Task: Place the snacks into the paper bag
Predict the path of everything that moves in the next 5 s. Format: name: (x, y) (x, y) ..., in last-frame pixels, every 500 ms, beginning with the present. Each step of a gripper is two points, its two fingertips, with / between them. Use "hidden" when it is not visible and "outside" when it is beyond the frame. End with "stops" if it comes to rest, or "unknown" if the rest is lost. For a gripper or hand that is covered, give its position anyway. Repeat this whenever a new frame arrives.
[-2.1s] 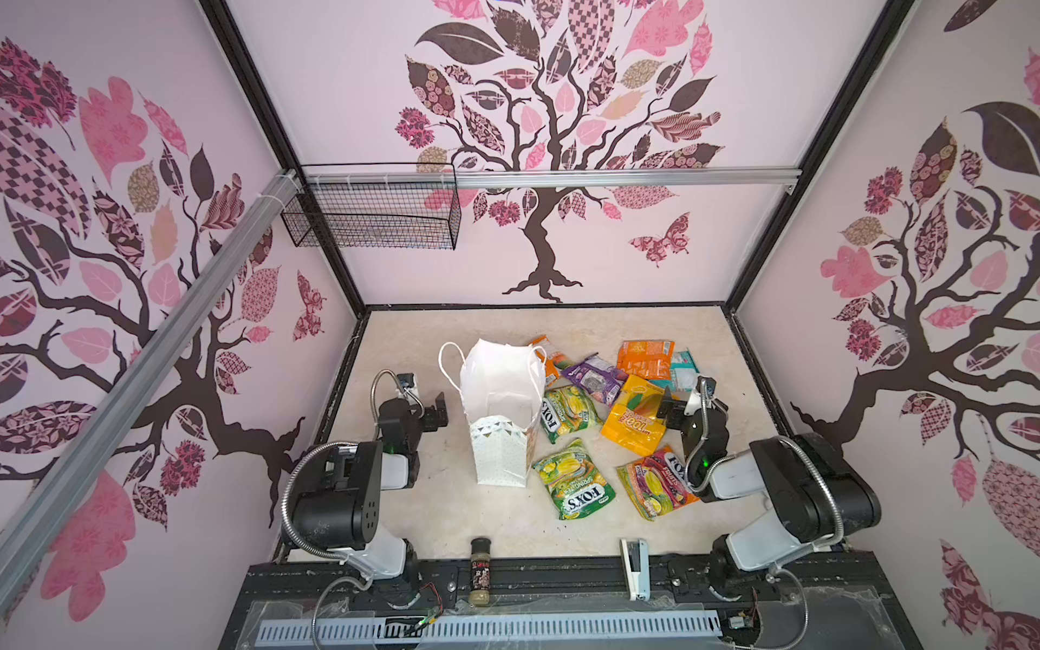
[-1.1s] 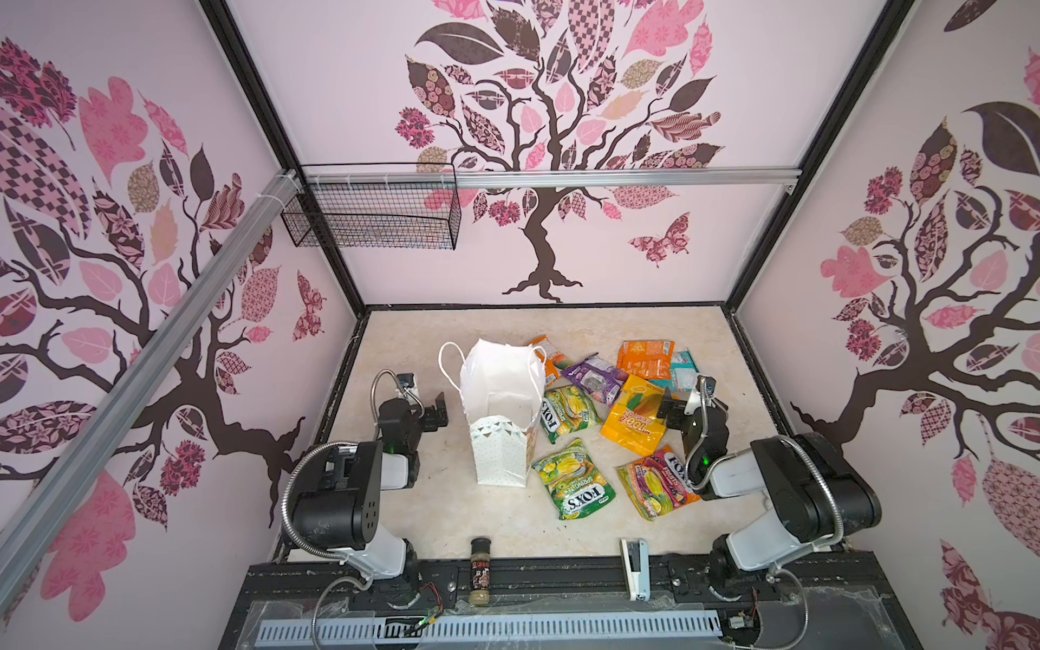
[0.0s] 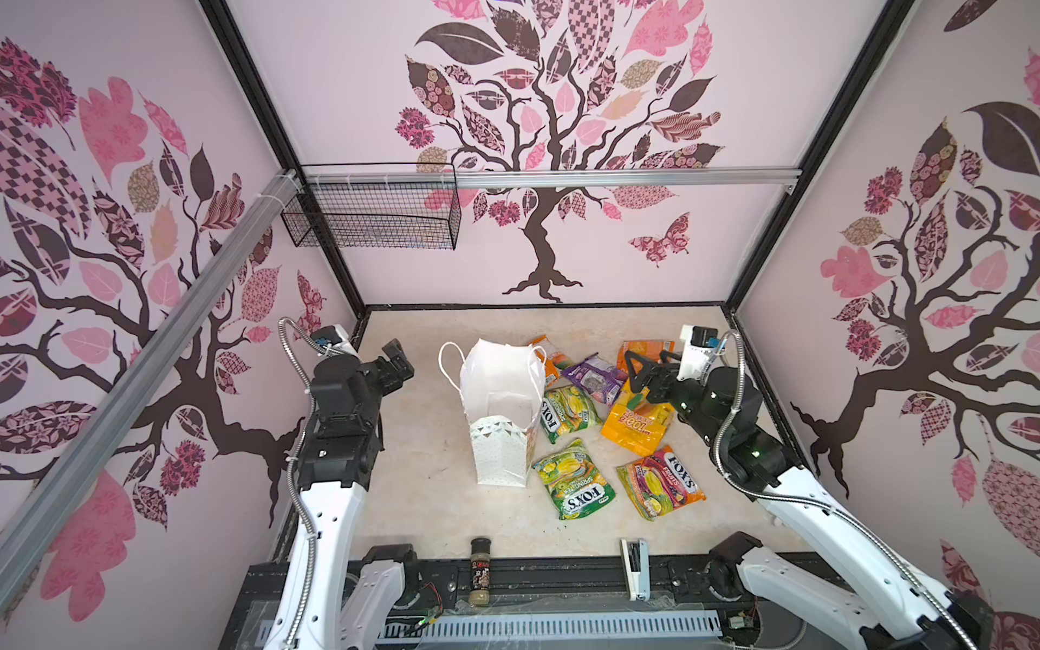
left gripper: (395, 340)/(409, 367) (421, 354)/(421, 387) (442, 351)/(432, 385) (462, 354)/(449, 381) (465, 354)/(452, 379) (461, 356)/(455, 370) (459, 356)/(458, 362) stops
right gripper: (627, 353)/(632, 388) (621, 380)/(632, 413) (608, 411)/(624, 435) (605, 464)/(621, 484) (596, 470)/(612, 489) (592, 474)/(607, 493) (584, 474)/(599, 494) (583, 477)/(594, 492) (585, 474)/(594, 486) (588, 469)/(594, 479) (590, 464)/(595, 472)

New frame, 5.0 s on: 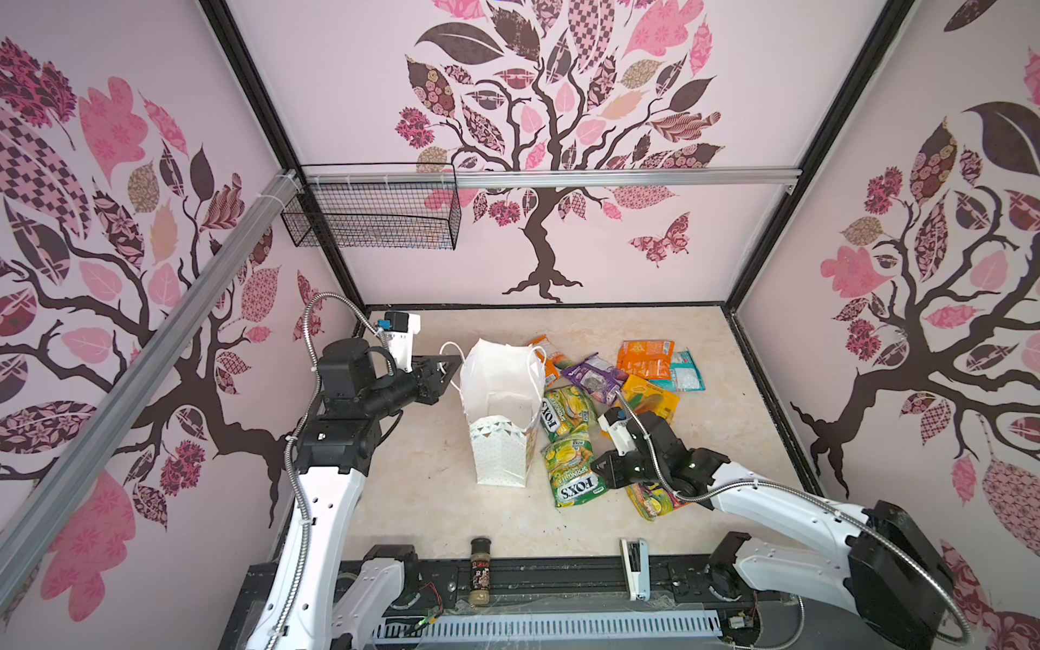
green Fox's candy packet: (574, 470) (593, 463) (603, 441) (603, 411) (604, 387) (595, 357) (585, 341) (551, 314) (505, 349) (515, 361) (524, 373)
right gripper: (590, 465)/(595, 473) (595, 458)/(600, 465) (600, 433)/(605, 439) (602, 400)/(605, 406) (604, 371)/(607, 378) (597, 338)/(600, 345) (585, 318)/(588, 325) (546, 289)/(549, 296) (497, 327)/(502, 333) (508, 339)/(513, 344) (519, 350)/(523, 356)

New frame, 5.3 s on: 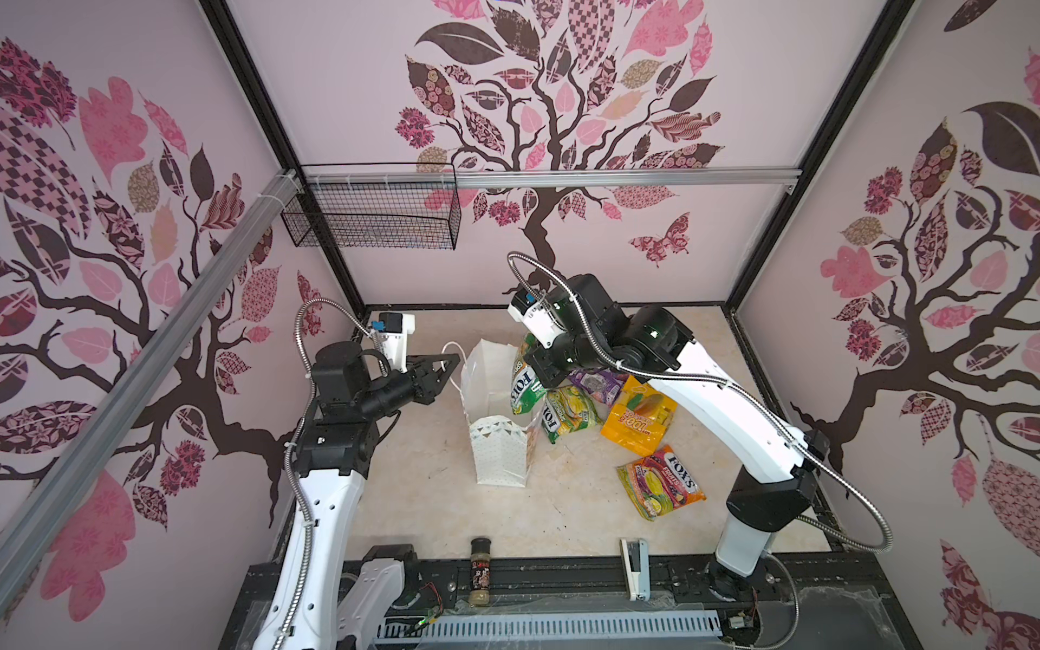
green Fox's candy packet: (530, 380) (535, 379) (528, 387) (530, 394) (528, 400) (511, 416) stops
right gripper: (525, 357)/(530, 362) (528, 356)/(533, 361) (510, 370)/(515, 375) (505, 379)/(510, 385) (501, 384)/(512, 395) (496, 378)/(514, 401) (508, 380)/(527, 414) (570, 411)/(587, 446) (617, 448)/(627, 479) (630, 466)/(634, 496) (635, 474)/(635, 497)

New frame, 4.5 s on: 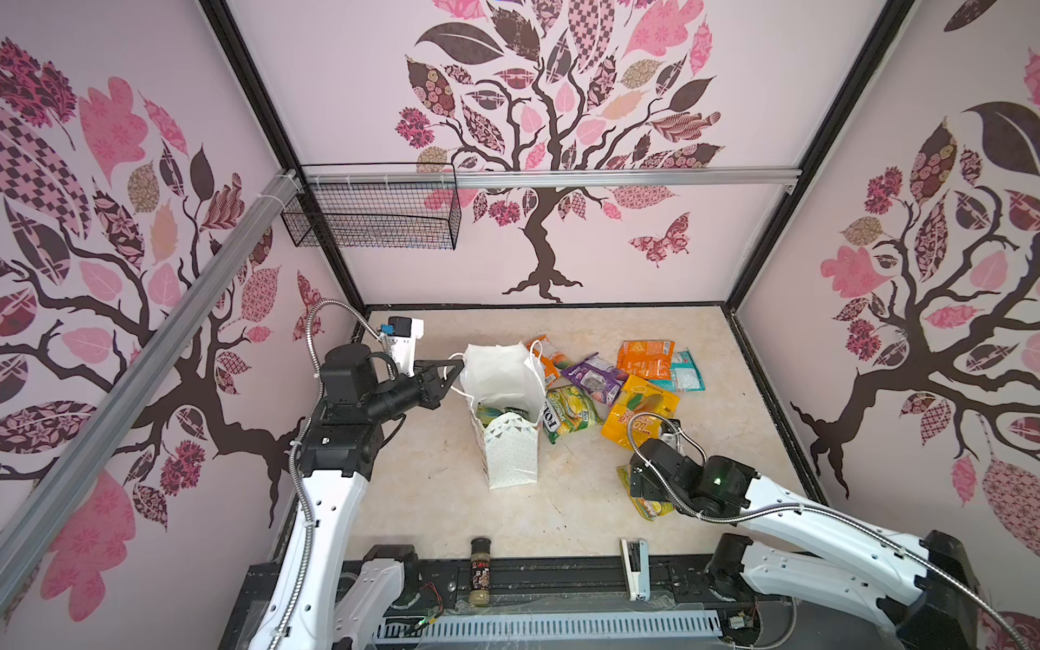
pink and orange Fox's candy packet: (660, 483) (660, 483) (660, 483) (646, 481) (614, 479) (601, 478) stops
right gripper: (630, 466)/(634, 496) (635, 474)/(635, 497) (627, 474)/(627, 502) (608, 474)/(611, 501) (571, 476)/(580, 498) (579, 470)/(587, 494) (599, 473)/(603, 500) (613, 484)/(614, 513) (617, 487)/(617, 514) (619, 487)/(619, 512) (623, 491)/(623, 507)

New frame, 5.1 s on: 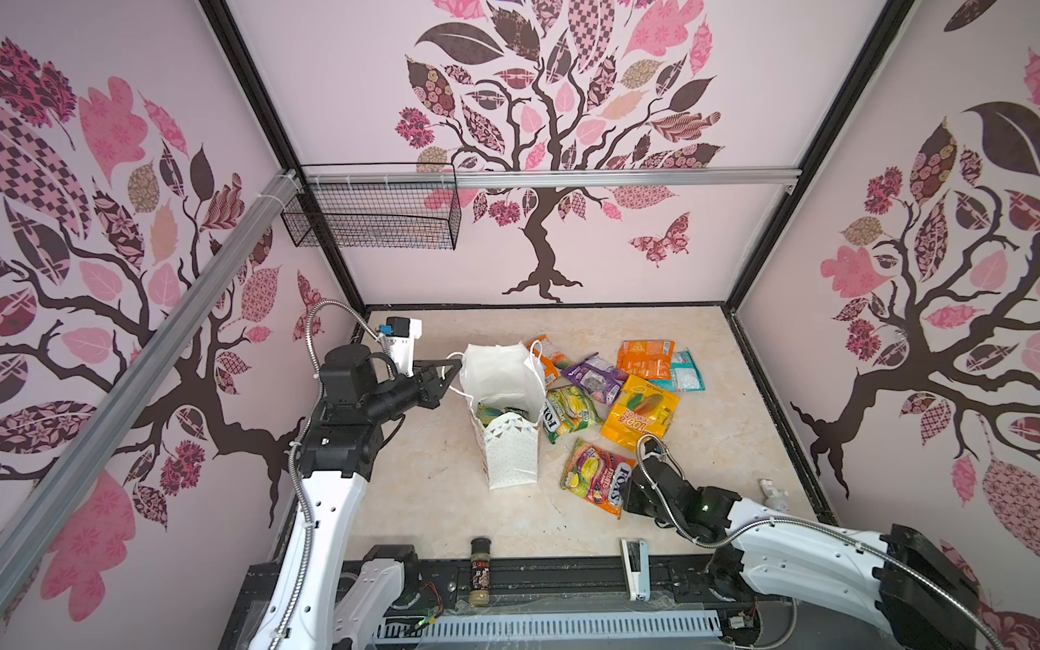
pink and orange Fox's candy packet: (601, 478) (598, 476) (599, 468) (609, 473) stops
right gripper: (624, 492)/(624, 505) (627, 491)/(627, 499) (620, 466)/(622, 478) (618, 452)/(622, 472) (617, 438)/(622, 467) (614, 428)/(620, 460) (619, 449)/(627, 477) (639, 462)/(638, 485) (649, 461)/(643, 479) (646, 463)/(642, 476) (644, 467)/(643, 473)

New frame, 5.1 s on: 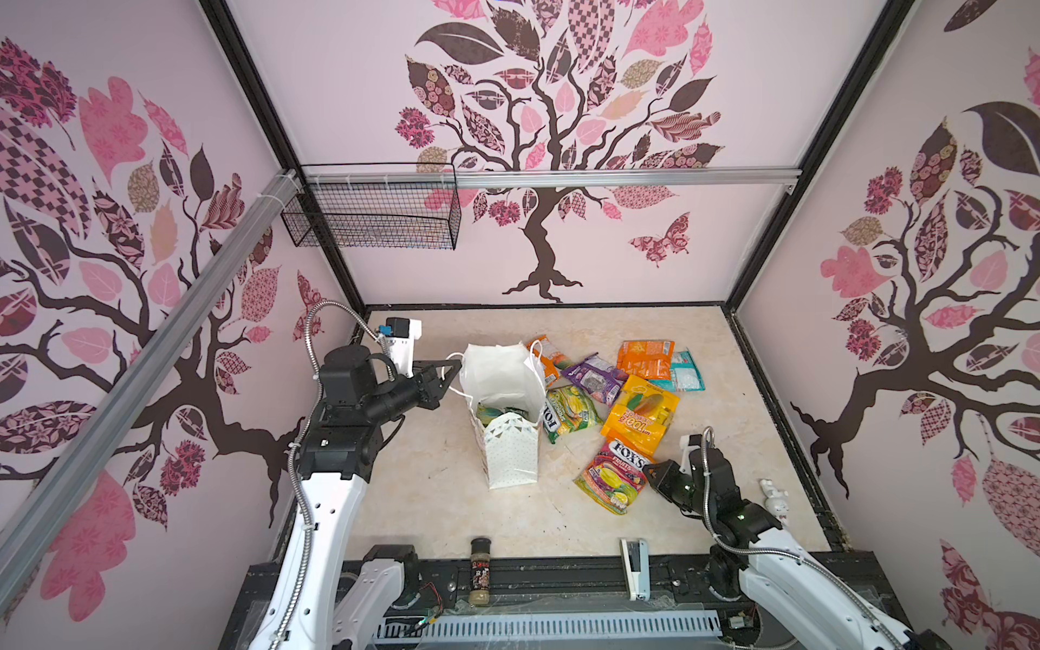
pink and orange Fox's candy packet: (616, 476) (617, 468) (626, 449) (637, 428) (640, 396) (619, 345) (578, 306) (535, 299) (495, 331) (491, 350) (489, 357)
right gripper: (644, 468)/(644, 473) (642, 455)/(642, 460) (640, 431)/(642, 436) (643, 409)/(645, 414) (646, 376)/(648, 380) (622, 334)/(624, 339) (580, 299)/(582, 305) (536, 294)/(537, 300) (498, 325)/(500, 332) (492, 341)/(494, 347) (484, 346)/(486, 353)

